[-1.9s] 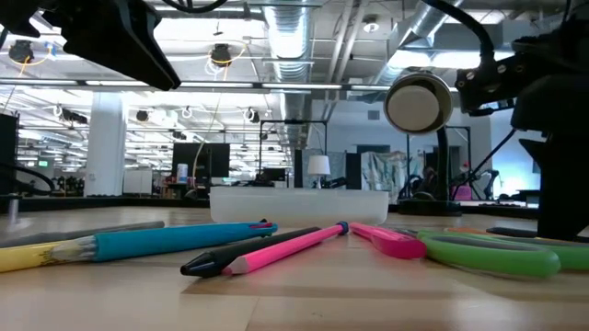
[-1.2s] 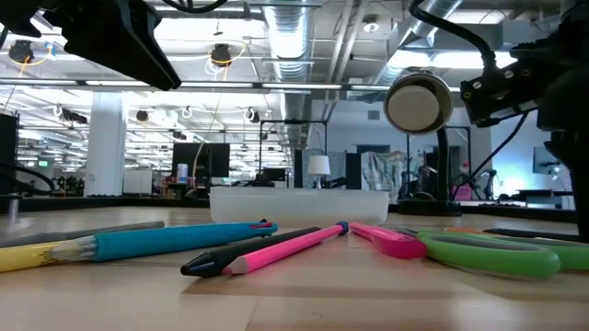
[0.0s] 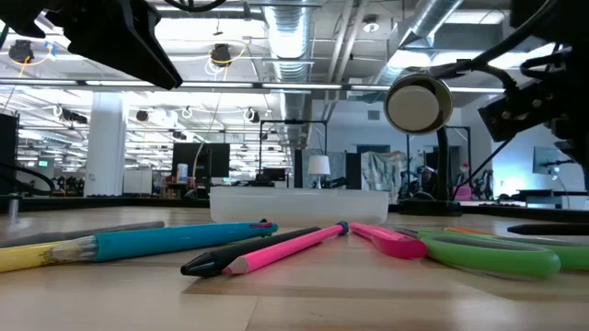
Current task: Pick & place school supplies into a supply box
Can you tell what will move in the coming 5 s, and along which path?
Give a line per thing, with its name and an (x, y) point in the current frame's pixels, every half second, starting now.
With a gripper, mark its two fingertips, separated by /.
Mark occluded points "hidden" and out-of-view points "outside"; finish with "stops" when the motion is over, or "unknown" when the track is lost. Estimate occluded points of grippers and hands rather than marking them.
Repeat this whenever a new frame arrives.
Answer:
slim black pen: (578, 230) (499, 193) (419, 156) (348, 140) (314, 149) (307, 161) hidden hidden hidden hidden hidden
gray pen: (77, 235) (77, 235) (77, 235) (77, 235) (77, 235) (77, 235) (77, 235) (77, 235) (77, 235) (77, 235) (60, 235)
robot's left gripper: (181, 84)/(174, 86) (182, 83)/(176, 85) (182, 83)/(177, 85) (181, 85)/(176, 86) (176, 89)/(171, 91) (172, 93)/(167, 94) (154, 101)/(148, 96) (154, 151)/(137, 151) (156, 203)/(136, 210) (142, 239)/(118, 245) (99, 245)/(71, 251)
robot's right gripper: outside (587, 213)/(587, 212) (450, 141)/(450, 140) (338, 139)/(338, 139) (311, 151)/(311, 151) (309, 165)/(311, 165) (330, 143)/(330, 143) (378, 110)/(375, 107) (397, 61)/(395, 60) (408, 60)/(404, 59) (404, 62)/(401, 60)

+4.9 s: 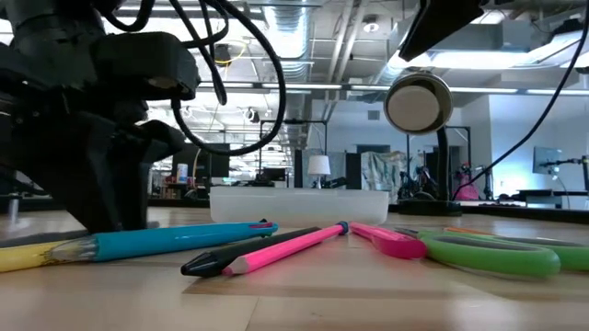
gray pen: (70, 236) (18, 228) (18, 228) (18, 228) (23, 228) (23, 229) (18, 230) (14, 231) (33, 219) (96, 185) (182, 159)
robot's left gripper: (110, 249)/(83, 255) (86, 215)/(58, 220) (56, 194)/(47, 197) (22, 195)/(14, 199) outside outside outside outside outside (84, 186)/(84, 186) (234, 154)/(234, 154)
robot's right gripper: (405, 61)/(403, 59) (401, 65)/(399, 63) (408, 84)/(406, 80) (412, 100)/(410, 94) (410, 101)/(408, 95) (407, 100)/(405, 95) (405, 99)/(403, 94) (405, 99)/(403, 93) (405, 99)/(403, 93) (408, 97)/(405, 92) (417, 88)/(414, 83)

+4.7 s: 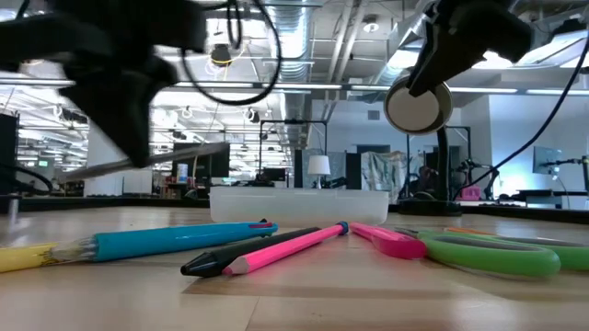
gray pen: (144, 161) (207, 158) (270, 155) hidden hidden hidden hidden hidden hidden hidden hidden
robot's left gripper: (148, 165)/(148, 165) (268, 156)/(268, 156) (283, 156)/(284, 156) (284, 153)/(286, 154) (241, 163)/(233, 167) (212, 154)/(201, 161) (200, 146)/(186, 154) stops
robot's right gripper: (413, 94)/(410, 88) (424, 86)/(420, 81) (441, 83)/(436, 79) (438, 84)/(438, 85) (534, 165)/(529, 166) outside/(585, 184) outside outside outside outside outside

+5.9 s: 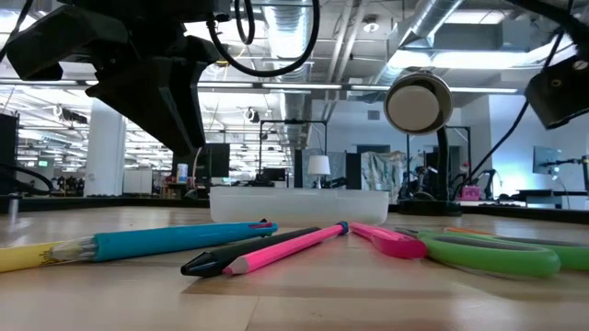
yellow marker: hidden hidden hidden hidden hidden (434, 153) (375, 153) (315, 158) (314, 183) (313, 207) (313, 211)
robot's left gripper: (199, 147)/(187, 154) (201, 146)/(189, 153) (200, 146)/(188, 153) (199, 147)/(188, 153) (193, 150)/(180, 156) (164, 152)/(150, 159) (132, 141)/(113, 147) (120, 134)/(100, 140) (141, 124)/(128, 130) (194, 127)/(187, 126) (203, 132)/(197, 129)
robot's right gripper: outside outside outside outside outside (464, 164)/(463, 163) (333, 152)/(333, 152) (306, 149)/(306, 149) (310, 147)/(312, 148) (353, 107)/(351, 107) (404, 40)/(399, 39)

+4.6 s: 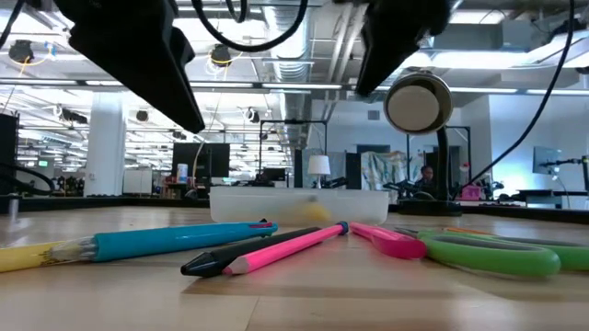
yellow pen with clip: (63, 252) (63, 252) (63, 252) (84, 246) (160, 228) (154, 227) (130, 227) (166, 188) (238, 157) (270, 153) (274, 182)
teal pen: (162, 241) (162, 241) (162, 241) (167, 242) (190, 246) stops
robot's left gripper: (198, 129)/(192, 128) (199, 150)/(192, 148) (205, 184)/(200, 183) (203, 227)/(195, 232) (171, 256)/(160, 264) (143, 272)/(134, 276) (142, 246)/(139, 247) (189, 199)/(188, 199) (271, 145)/(271, 145) (286, 154)/(287, 155) (288, 151)/(291, 153)
robot's right gripper: (361, 96)/(359, 95) (419, 25)/(414, 24) (491, 5)/(484, 6) outside/(543, 3) outside/(542, 1) outside outside (556, 12)/(542, 15) (556, 34)/(542, 36) (557, 32)/(543, 35) (546, 26)/(534, 34)

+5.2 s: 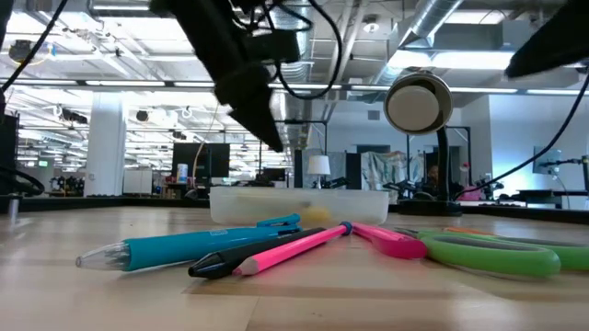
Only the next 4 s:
orange pen: (488, 235) (488, 235) (488, 235) (488, 235) (506, 236) (536, 236) (567, 236) (579, 238) (572, 239)
robot's left gripper: (278, 148)/(279, 151) (227, 132)/(222, 139) (212, 104)/(205, 112) (206, 105)/(199, 112) (206, 104)/(199, 112) (206, 104)/(199, 112) (206, 104)/(199, 112) (209, 101)/(202, 110) (209, 101)/(203, 109)
robot's right gripper: (510, 68)/(506, 76) (465, 133)/(469, 141) (468, 203)/(473, 208) (471, 233)/(476, 236) (524, 253)/(527, 253) (546, 248)/(544, 245) (583, 244)/(580, 240) outside outside

